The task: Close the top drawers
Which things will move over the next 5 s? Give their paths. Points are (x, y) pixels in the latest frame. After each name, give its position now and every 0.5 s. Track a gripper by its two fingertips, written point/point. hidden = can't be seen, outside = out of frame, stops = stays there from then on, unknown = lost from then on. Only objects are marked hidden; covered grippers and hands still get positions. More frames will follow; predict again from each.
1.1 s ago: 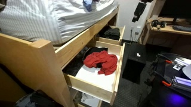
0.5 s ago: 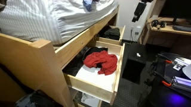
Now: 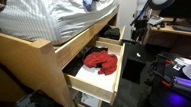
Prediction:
wooden drawer with red and black clothes: (93, 70) (93, 70) (93, 70) (93, 70) (93, 70) (91, 70) (84, 67) (80, 66) (78, 65) (76, 64) (72, 62)
gripper: (139, 41)/(134, 44) (139, 44)/(133, 48) (141, 55)/(133, 58) (137, 55)/(128, 56) (136, 56)/(127, 55) (130, 56)/(122, 56) (115, 57)/(108, 59) (115, 57)/(108, 59) (108, 59)/(100, 59) (100, 57)/(93, 57) (97, 55)/(90, 55)

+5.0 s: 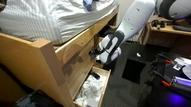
wooden drawer with dark olive clothes: (110, 38) (110, 38) (110, 38) (110, 38) (110, 38) (110, 38) (110, 38) (110, 38) (109, 37) (107, 37) (106, 37)
gripper: (97, 55)/(90, 55) (109, 42)/(102, 43) (120, 38)/(112, 38) (125, 35)/(117, 36) (147, 27)/(138, 28) (156, 32)/(146, 33) (145, 40)/(138, 39) (132, 42)/(127, 39) (130, 46)/(124, 43) (126, 46)/(122, 42) (116, 44)/(112, 39)

